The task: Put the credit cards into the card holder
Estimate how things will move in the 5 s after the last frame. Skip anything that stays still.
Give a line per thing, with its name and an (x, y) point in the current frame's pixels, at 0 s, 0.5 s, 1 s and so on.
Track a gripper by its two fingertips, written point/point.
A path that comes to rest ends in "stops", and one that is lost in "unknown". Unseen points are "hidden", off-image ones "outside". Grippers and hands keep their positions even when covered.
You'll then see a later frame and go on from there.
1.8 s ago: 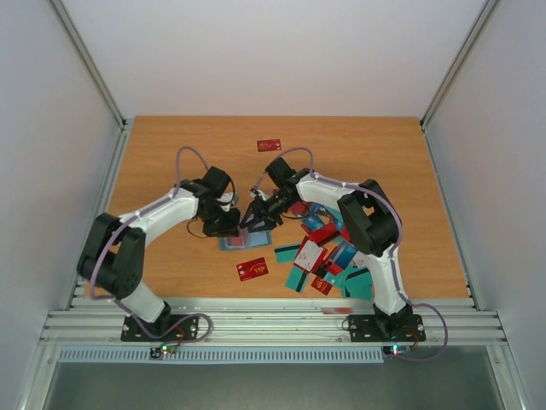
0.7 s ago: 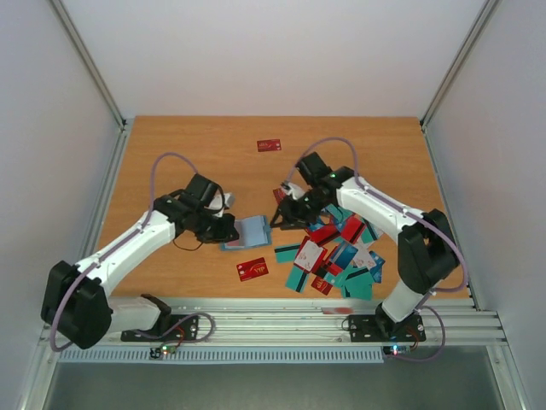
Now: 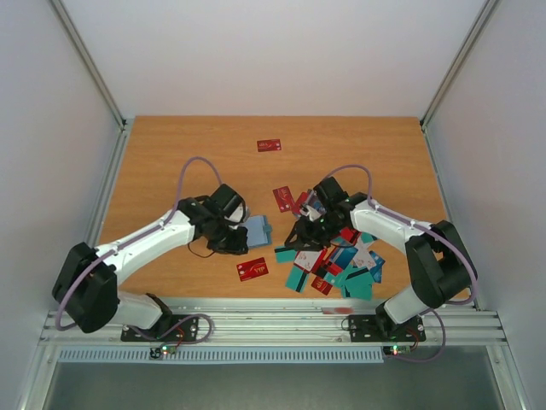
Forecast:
red VIP card: (311, 255) (311, 255) (311, 255) (313, 256) (314, 257) (314, 258) (312, 250) (304, 226) (294, 204) (285, 192) (278, 191)
white patterned card: (309, 255) (309, 255) (310, 255) (311, 255) (312, 255) (312, 255) (310, 248) (303, 228) (295, 210) (287, 199) (287, 207)
robot's left gripper: (243, 251)/(248, 251) (274, 264)/(282, 266) (291, 262)/(300, 265) (293, 258)/(306, 263) (298, 259)/(304, 262) (299, 260)/(303, 262) (301, 260)/(304, 262) (283, 237)/(293, 241) (264, 205)/(277, 207) (272, 186)/(275, 185) (275, 182)/(275, 182)
robot's right gripper: (286, 245)/(295, 248) (308, 254)/(322, 258) (314, 251)/(327, 255) (311, 247)/(326, 251) (311, 242)/(324, 249) (309, 243)/(320, 249) (313, 250)/(313, 251) (313, 245)/(314, 245) (299, 199)/(299, 199) (288, 198)/(288, 198) (288, 195)/(288, 196)

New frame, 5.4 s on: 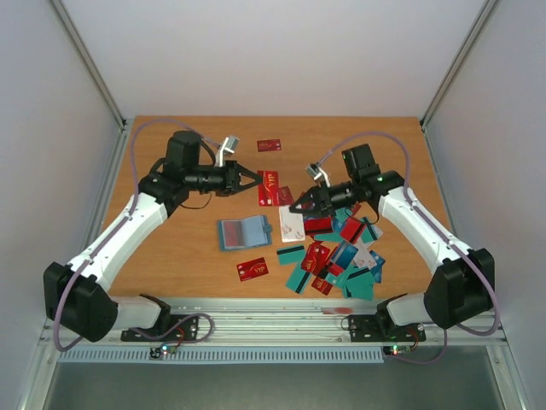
red VIP card: (268, 188) (248, 215) (236, 234) (238, 228) (239, 226) (240, 228) (239, 231) (239, 230) (238, 228) stops
white patterned card: (292, 224) (305, 249) stops
robot's left gripper: (262, 180)/(262, 180) (243, 207)/(243, 207) (230, 228)/(230, 228) (232, 220)/(232, 220) (234, 220)/(234, 220) (235, 220)/(235, 220) (230, 226)/(230, 226) (230, 225)/(230, 225) (231, 222)/(231, 222) stops
robot's right gripper: (291, 209)/(292, 210) (308, 232)/(321, 238) (290, 216)/(302, 223) (268, 218)/(276, 225) (264, 224)/(271, 231) (263, 228)/(270, 234) stops

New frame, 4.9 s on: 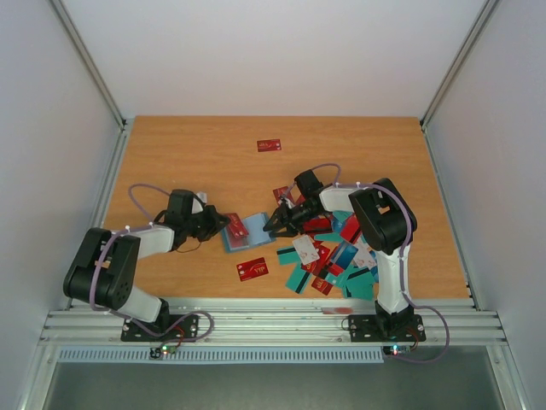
red VIP card: (236, 225) (239, 220) (241, 224) (244, 227) (246, 231) (249, 232) (254, 229) (257, 227) stops
robot's left gripper: (229, 220)/(229, 220) (231, 215)/(231, 215) (232, 220)/(232, 220) (237, 224)/(237, 224) (238, 226)/(238, 226) (241, 226)/(241, 226) (247, 224)/(247, 224) (250, 221)/(250, 221) (252, 223)/(252, 223) stops
robot's right gripper: (264, 231)/(271, 237) (264, 231)/(271, 237) (264, 231)/(271, 237) (264, 231)/(270, 237) (264, 231)/(270, 236) (263, 231)/(269, 236) (263, 230)/(269, 236) (262, 229)/(268, 235) (268, 232)/(275, 237) (276, 227)/(281, 229) (276, 231)/(280, 233)

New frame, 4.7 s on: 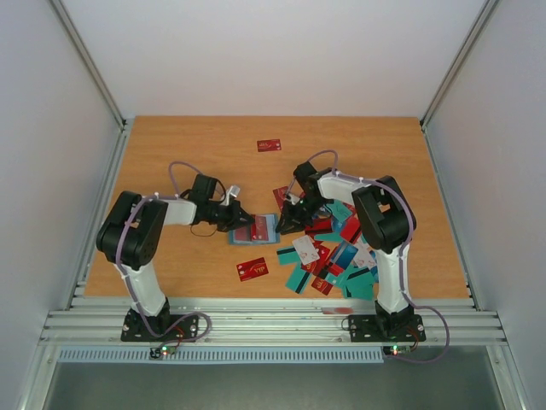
blue card holder: (253, 230) (253, 228) (251, 228) (248, 230) (244, 232) stops
robot's left gripper: (254, 221)/(254, 221) (255, 220)/(255, 220) (253, 223)/(257, 220) (246, 228)/(257, 222) (239, 231)/(253, 224) (242, 231)/(256, 223) (245, 231)/(259, 223) (243, 230)/(254, 225) (242, 235)/(242, 235) (244, 238)/(244, 238) (245, 239)/(245, 239)
robot's right gripper: (277, 231)/(281, 233) (276, 231)/(279, 232) (275, 231)/(278, 232) (272, 229)/(275, 230) (269, 229)/(271, 230) (267, 231)/(269, 232) (268, 233)/(270, 234) (273, 236)/(279, 238) (266, 228)/(273, 233) (262, 232)/(269, 237) (260, 233)/(267, 238)

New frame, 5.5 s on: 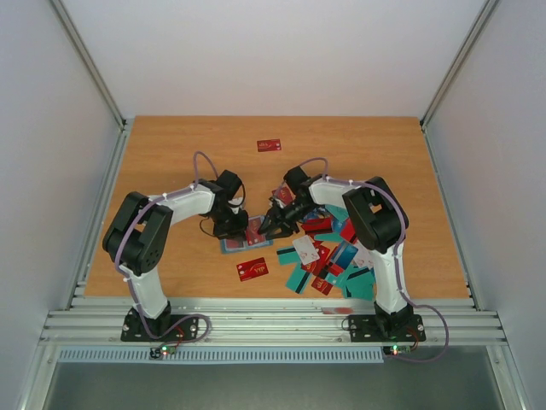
red VIP card: (255, 231) (254, 230) (253, 231) (247, 231) (238, 227) (233, 229) stops
robot's left gripper: (245, 239)/(245, 239) (248, 238)/(248, 238) (248, 229)/(248, 229) (222, 227)/(222, 227) (207, 237)/(207, 237) (212, 236)/(215, 235) (237, 244)/(241, 244) (274, 249)/(280, 248) (299, 243)/(302, 243) (300, 248)/(302, 248) (297, 241)/(302, 242)
robot's right gripper: (258, 234)/(265, 238) (253, 232)/(260, 236) (251, 231)/(258, 235) (237, 229)/(245, 233) (213, 205)/(223, 211) (256, 212)/(270, 214) (305, 242)/(326, 249) (308, 247)/(326, 254) (308, 246)/(324, 253) (300, 251)/(313, 260) (300, 239)/(313, 247)

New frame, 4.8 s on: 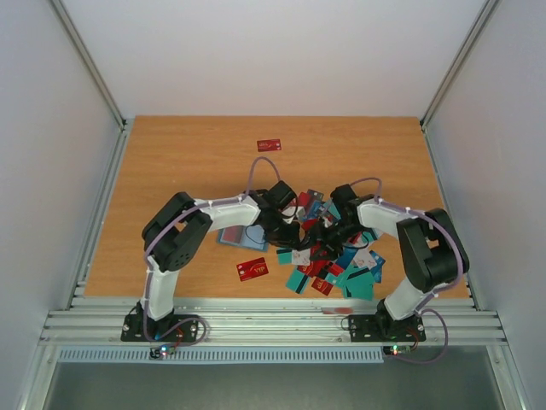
robot's left gripper: (298, 248)/(301, 249) (290, 252)/(291, 252) (294, 262)/(295, 262) (295, 273)/(296, 273) (294, 270)/(295, 270) (291, 266)/(292, 266) (292, 265)/(292, 266) (294, 266)/(295, 266) stops
robot's right gripper: (298, 249)/(310, 259) (300, 234)/(313, 240) (302, 231)/(314, 238) (299, 234)/(311, 240) (302, 236)/(314, 242) (303, 235)/(315, 240) (304, 235)/(316, 241) (303, 235)/(315, 241) (300, 235)/(311, 241) (297, 239)/(303, 243) (299, 243)/(300, 243)

